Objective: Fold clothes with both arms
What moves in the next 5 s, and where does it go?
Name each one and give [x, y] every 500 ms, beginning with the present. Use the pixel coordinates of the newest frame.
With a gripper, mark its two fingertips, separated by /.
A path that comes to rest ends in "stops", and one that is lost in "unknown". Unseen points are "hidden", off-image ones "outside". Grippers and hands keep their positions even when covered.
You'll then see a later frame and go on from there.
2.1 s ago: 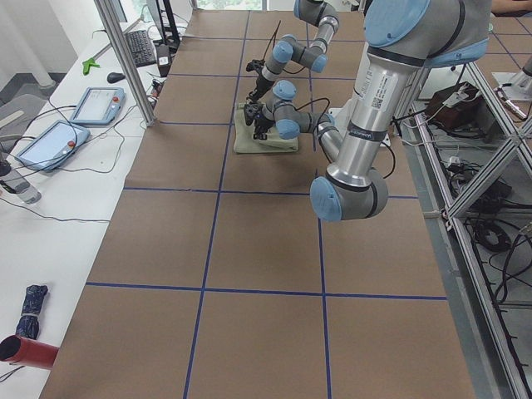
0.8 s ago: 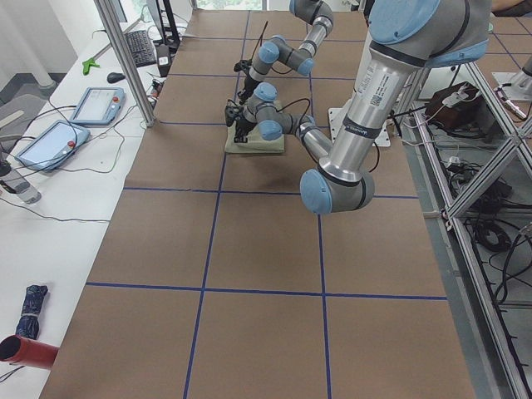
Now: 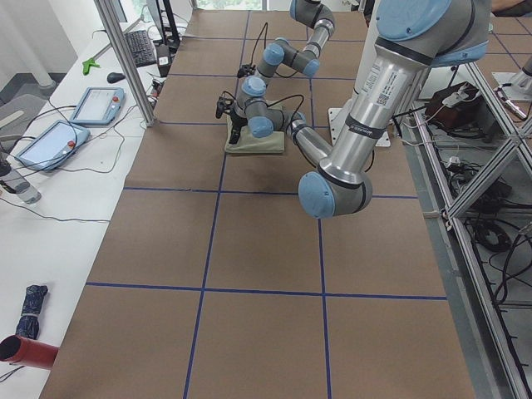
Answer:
olive green shirt: [254, 129] [254, 129] [254, 129] [254, 129] [254, 129] [254, 129] [246, 132] [238, 135] stops
robot's left gripper: [231, 143]/[234, 127] [231, 143]/[234, 127] [231, 143]/[234, 127] [233, 145]/[236, 128] [242, 149]/[245, 134] [241, 156]/[244, 141] [218, 158]/[219, 144] [205, 156]/[207, 142] [212, 142]/[217, 127] [215, 145]/[224, 131] [193, 189]/[212, 174]
robot's right gripper: [241, 112]/[250, 104] [246, 118]/[254, 108] [228, 107]/[236, 97] [221, 100]/[228, 89] [224, 97]/[231, 87] [225, 97]/[231, 86] [225, 96]/[231, 86] [226, 96]/[232, 86] [230, 89]/[234, 79] [237, 53]/[236, 42] [248, 19]/[244, 10]

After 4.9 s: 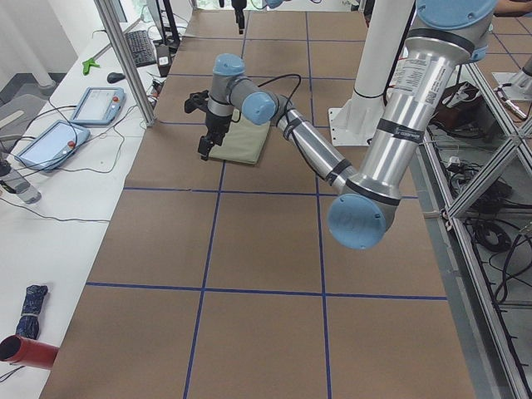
robot's left gripper: [198, 172]/[214, 158] [205, 239]/[221, 216] [223, 293]/[236, 264] [238, 298]/[249, 267] [241, 297]/[251, 266] [243, 300]/[253, 269] [243, 300]/[254, 270] [242, 295]/[254, 266] [232, 291]/[245, 263] [223, 288]/[237, 260] [224, 290]/[238, 262]
robot's right gripper: [244, 27]/[240, 17] [266, 8]/[264, 0] [280, 7]/outside stops

